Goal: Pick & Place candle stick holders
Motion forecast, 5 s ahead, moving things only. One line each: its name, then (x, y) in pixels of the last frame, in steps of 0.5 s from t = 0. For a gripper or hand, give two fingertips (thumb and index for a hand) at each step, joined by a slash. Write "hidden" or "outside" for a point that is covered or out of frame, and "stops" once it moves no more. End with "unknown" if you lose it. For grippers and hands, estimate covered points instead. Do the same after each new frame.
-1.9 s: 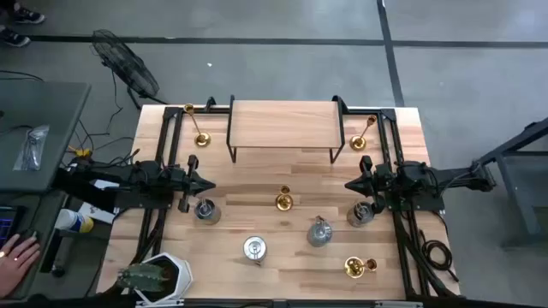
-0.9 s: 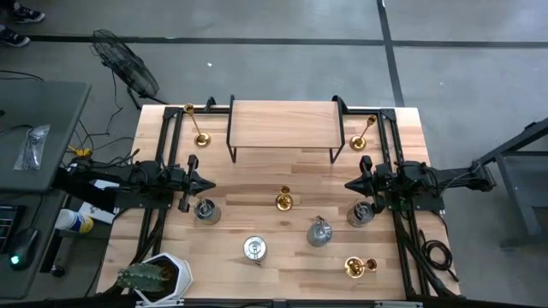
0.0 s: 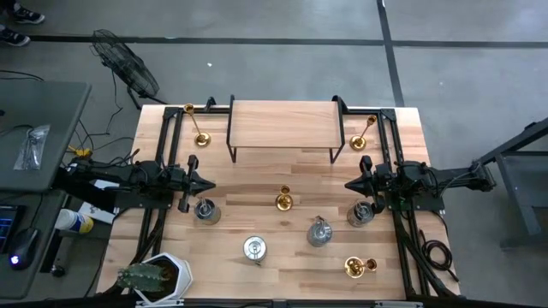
robot's right gripper: (345, 186)/(345, 186) (345, 186)/(345, 186) (345, 186)/(345, 186) (345, 186)/(345, 186) (345, 186)/(345, 186) (345, 186)/(345, 186) (346, 185)/(346, 185) (352, 156)/(352, 156) (367, 134)/(374, 131) (365, 130)/(377, 127) (363, 133)/(375, 131)

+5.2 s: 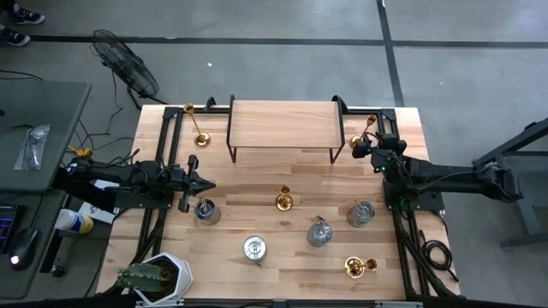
gold candlestick holder: (362, 134) (362, 134) (362, 134) (362, 134) (362, 134) (363, 133) (361, 131) (362, 121) (357, 105) (343, 88) (331, 90)
robot's right gripper: (364, 134)/(375, 133) (362, 129)/(373, 129) (357, 126)/(368, 125) (359, 123)/(367, 122) (363, 121)/(368, 121) (365, 121)/(367, 121) (363, 118)/(365, 118) (365, 107)/(367, 106) (369, 84)/(371, 83) (342, 75)/(343, 74) (328, 76)/(330, 75)

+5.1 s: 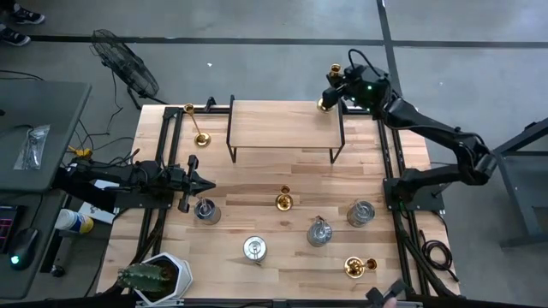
hand on the right: (384, 306)/(394, 299) (371, 306)/(386, 292) (370, 306)/(385, 290) (368, 305)/(383, 289) (369, 306)/(384, 290) (372, 306)/(388, 292) outside outside outside outside outside
robot's right gripper: (327, 76)/(329, 76) (325, 78)/(327, 77) (327, 79)/(328, 78) (327, 80)/(328, 79) (326, 83)/(329, 81) (325, 83)/(333, 79) (323, 90)/(334, 84) (334, 110)/(346, 100) (351, 164)/(358, 152) (371, 206)/(375, 195) (398, 234)/(388, 218)

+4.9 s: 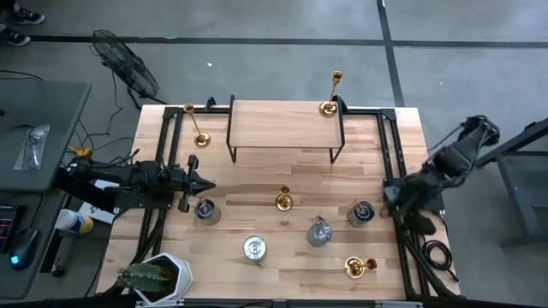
gold candlestick holder: (360, 267) (360, 267) (360, 267) (360, 267) (360, 267) (360, 267) (360, 267) (360, 267) (360, 269) (357, 264) (346, 224)
robot's right gripper: (398, 232)/(390, 216) (395, 248)/(385, 231) (383, 262)/(372, 246) (371, 272)/(360, 256) (364, 276)/(354, 260) (362, 273)/(356, 263) (361, 271)/(358, 265) (360, 269)/(358, 267) (359, 269)/(358, 268) (356, 262)/(355, 261) (353, 240)/(353, 239)

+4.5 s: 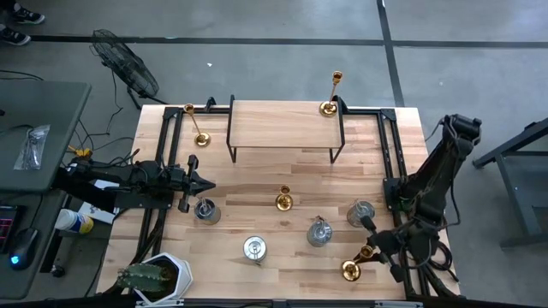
gold candlestick holder: (357, 264) (346, 224) (335, 184) (324, 142) (325, 118) (328, 115) stops
robot's right gripper: (356, 262)/(355, 261) (353, 240)/(353, 239) (336, 192)/(335, 191) (322, 135)/(322, 134) (325, 110)/(326, 109) stops

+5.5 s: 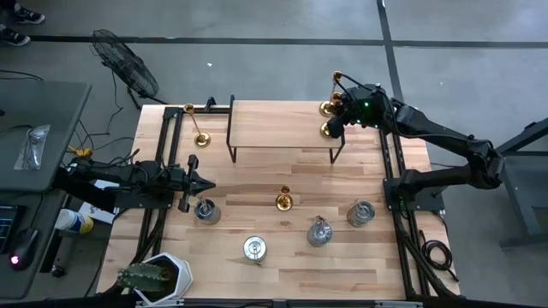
robot's right gripper: (329, 109)/(330, 108) (330, 110)/(331, 109) (329, 111)/(332, 109) (331, 115)/(341, 106) (337, 143)/(344, 133) (331, 167)/(335, 155) (318, 189)/(319, 175) (299, 208)/(299, 191) (286, 209)/(288, 189) (280, 202)/(283, 184) (280, 200)/(282, 186)

